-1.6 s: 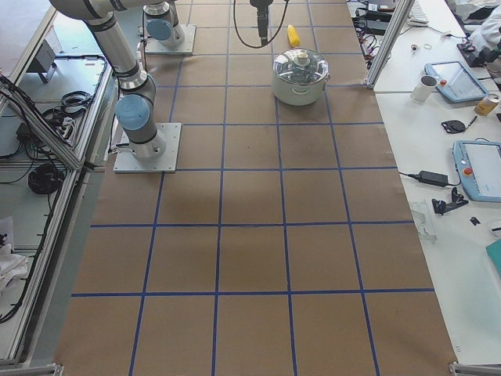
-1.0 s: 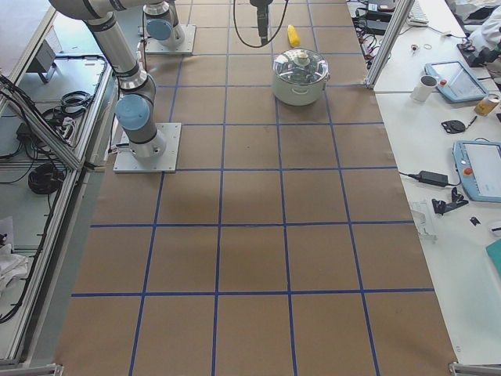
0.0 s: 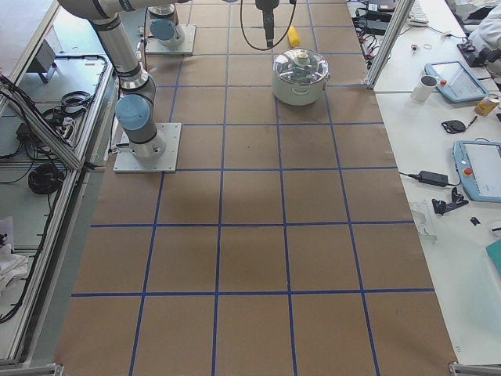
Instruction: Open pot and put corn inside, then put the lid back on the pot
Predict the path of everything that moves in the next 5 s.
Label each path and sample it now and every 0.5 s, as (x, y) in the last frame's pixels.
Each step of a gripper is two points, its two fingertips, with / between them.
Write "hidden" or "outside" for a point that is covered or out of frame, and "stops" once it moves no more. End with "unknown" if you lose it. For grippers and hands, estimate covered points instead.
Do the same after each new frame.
robot's left gripper: outside outside/(303, 0) (284, 0)/(300, 3) outside/(301, 0) (283, 3)/(300, 3) (284, 9)/(301, 9) (285, 28)/(300, 28) (284, 32)/(299, 32) (282, 38)/(296, 38) (282, 40)/(296, 40) (284, 42)/(297, 43)
robot's right gripper: (269, 34)/(271, 48) (293, 37)/(296, 51) (299, 39)/(301, 52) (299, 50)/(300, 62) (301, 56)/(301, 66) (302, 57)/(301, 67) (302, 60)/(302, 67) (303, 60)/(303, 67) stops

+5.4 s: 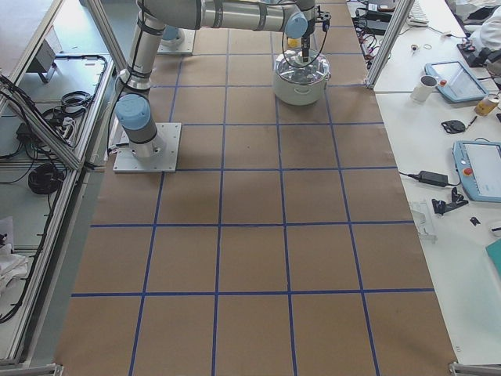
glass pot lid: (302, 65) (299, 52) (285, 49) (267, 49) (259, 49) (259, 49) (260, 49) (260, 49) (261, 48) (261, 48) (273, 49)
yellow corn cob: (294, 36) (294, 28) (296, 25) (300, 22) (305, 34) (306, 48) (304, 56) (303, 65) (301, 70) (299, 75) (299, 76)
robot's left gripper: (285, 43)/(295, 44) (287, 40)/(294, 40) (288, 25)/(296, 25) (296, 23)/(303, 23) (299, 37)/(306, 36) (302, 55)/(309, 54) (299, 65)/(305, 64) (298, 68)/(305, 67) (295, 67)/(308, 65) (293, 60)/(312, 57) (290, 38)/(311, 35)
robot's right gripper: (306, 57)/(306, 64) (305, 44)/(306, 51) (286, 36)/(286, 44) (266, 36)/(266, 43) (265, 37)/(265, 45) (265, 37)/(265, 45) (265, 37)/(265, 45) (265, 37)/(265, 44) (265, 37)/(266, 44) (267, 36)/(267, 44) (276, 38)/(276, 46)

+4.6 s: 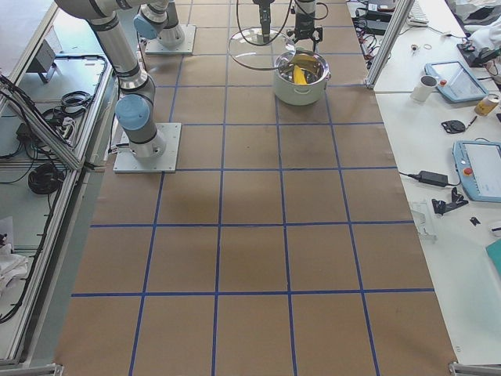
glass pot lid: (261, 48) (276, 49) (291, 51) (298, 55) (299, 60) (300, 62) (300, 64) stops
robot's left gripper: (293, 56)/(312, 53) (289, 32)/(310, 30) (280, 10)/(300, 10) outside outside outside outside outside outside outside outside
robot's right gripper: (267, 36)/(268, 44) (282, 39)/(283, 47) (301, 44)/(301, 52) (300, 45)/(301, 52) (303, 52)/(303, 58) (305, 55)/(304, 61) (305, 56)/(304, 63) stops

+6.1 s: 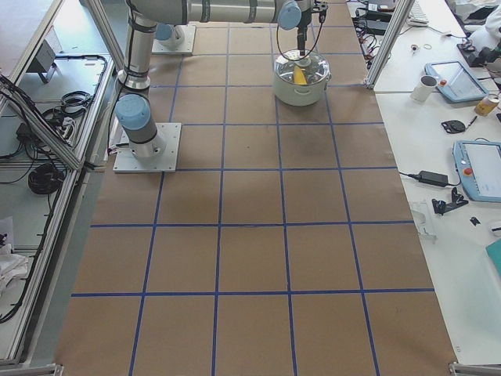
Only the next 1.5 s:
robot's right gripper: (305, 45)/(303, 58) (286, 36)/(283, 51) (263, 30)/(259, 44) (260, 29)/(255, 44)

